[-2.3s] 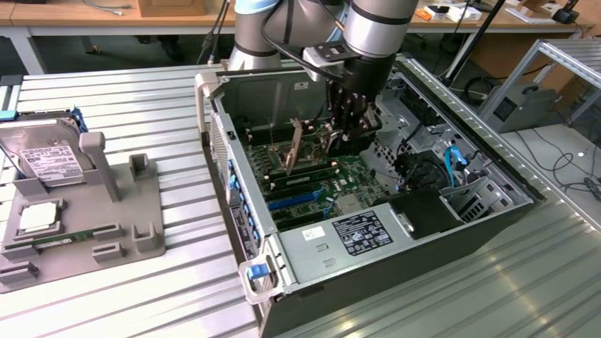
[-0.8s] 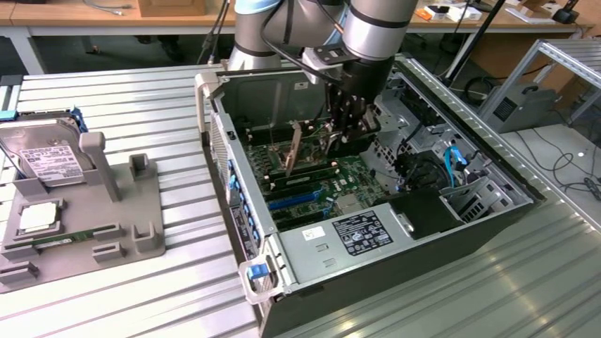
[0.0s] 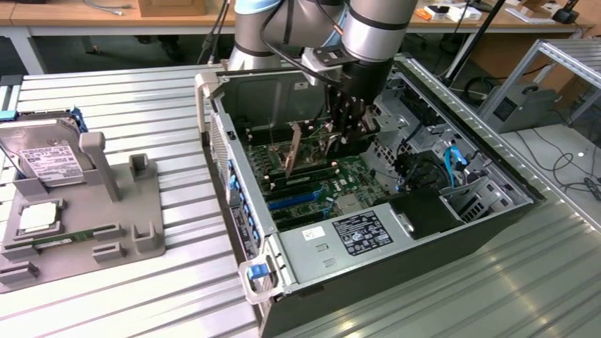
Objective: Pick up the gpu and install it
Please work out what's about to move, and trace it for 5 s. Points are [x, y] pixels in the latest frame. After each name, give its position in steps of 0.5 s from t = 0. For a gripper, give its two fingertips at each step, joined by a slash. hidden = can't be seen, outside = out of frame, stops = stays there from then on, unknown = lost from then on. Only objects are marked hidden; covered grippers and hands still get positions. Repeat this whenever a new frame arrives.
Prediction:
graphics card with metal bracket: [330, 150] [329, 151] [329, 151] [328, 152] [328, 152] [328, 153] [327, 154] [326, 154] [325, 155] [323, 156] [319, 158]
gripper: [335, 140]/[340, 147] [335, 141]/[339, 148] [334, 142]/[339, 148] [334, 142]/[339, 149] [334, 143]/[339, 149] [334, 143]/[338, 150] [334, 143]/[338, 150] [333, 144]/[338, 151] [332, 144]/[337, 151] [328, 146]/[332, 153] [325, 148]/[329, 155]

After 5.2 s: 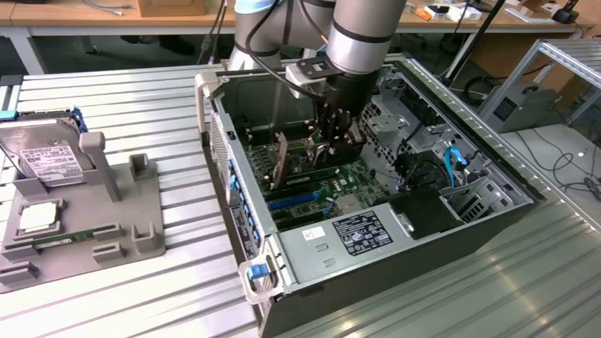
graphics card with metal bracket: [317, 161] [314, 165] [310, 169] [303, 174] [296, 179] [293, 182] [292, 184] [291, 186] stops
gripper: [324, 150]/[328, 157] [321, 154]/[325, 162] [317, 159]/[322, 166] [311, 164]/[316, 172] [303, 168]/[308, 176] [302, 172]/[306, 180] [299, 174]/[303, 182] [298, 177]/[302, 184] stops

